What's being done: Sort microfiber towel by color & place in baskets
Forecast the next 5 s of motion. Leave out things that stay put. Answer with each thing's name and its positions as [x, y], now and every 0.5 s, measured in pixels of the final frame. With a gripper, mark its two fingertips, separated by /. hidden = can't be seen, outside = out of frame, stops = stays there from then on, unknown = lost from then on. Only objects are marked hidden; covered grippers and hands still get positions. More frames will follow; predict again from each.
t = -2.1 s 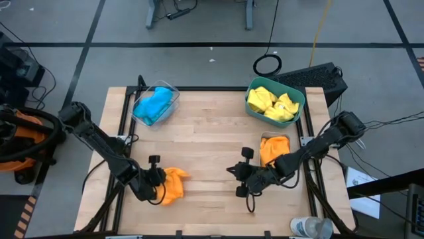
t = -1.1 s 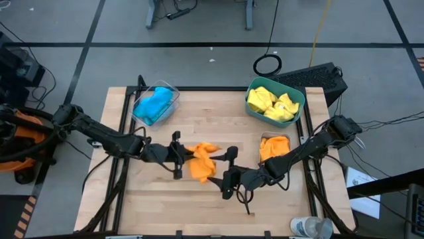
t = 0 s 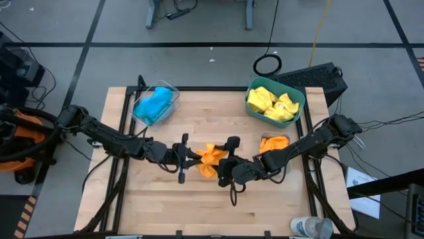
orange microfiber towel: [210, 160] [209, 166] [238, 156] [260, 152] [273, 151] [273, 152] [271, 150] [269, 148] stops
robot's left gripper: [206, 160]/[206, 161] [204, 165]/[202, 177] stops
robot's right gripper: [209, 161]/[212, 146] [211, 163]/[211, 162] [246, 152]/[246, 151] [267, 149]/[267, 149] [282, 150]/[282, 149] [274, 152]/[275, 152] [272, 151]/[272, 151] [271, 151]/[273, 149] [271, 150]/[275, 141] [274, 148]/[277, 141] [275, 155]/[275, 155]

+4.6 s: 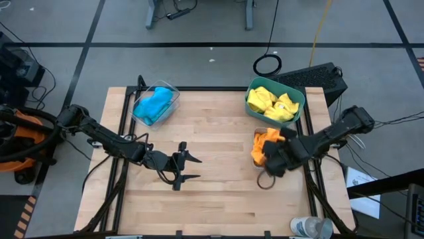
robot's right gripper: [275, 151]/[276, 146] [275, 155]/[275, 155] [272, 158]/[272, 158] [280, 148]/[280, 148] [265, 149]/[265, 149] [275, 141]/[275, 141] [270, 141]/[270, 141] [267, 142]/[267, 142] [273, 143]/[273, 143] [261, 137]/[261, 137] [261, 138]/[261, 138]

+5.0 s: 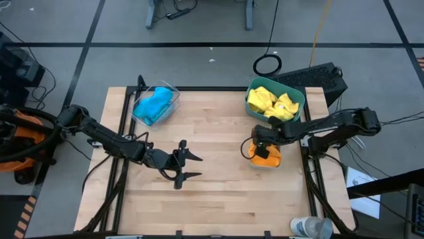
robot's left gripper: [202, 161]/[201, 174] [204, 154]/[204, 168] [195, 145]/[195, 148] [182, 142]/[182, 142] [177, 139]/[177, 140] [173, 138]/[173, 138] [167, 137]/[167, 137] stops
robot's right gripper: [261, 138]/[261, 138] [248, 131]/[248, 131] [247, 136]/[247, 136] [252, 140]/[252, 140] [254, 139]/[254, 139] [256, 140]/[256, 140] [261, 138]/[261, 138] [266, 139]/[266, 139] stops

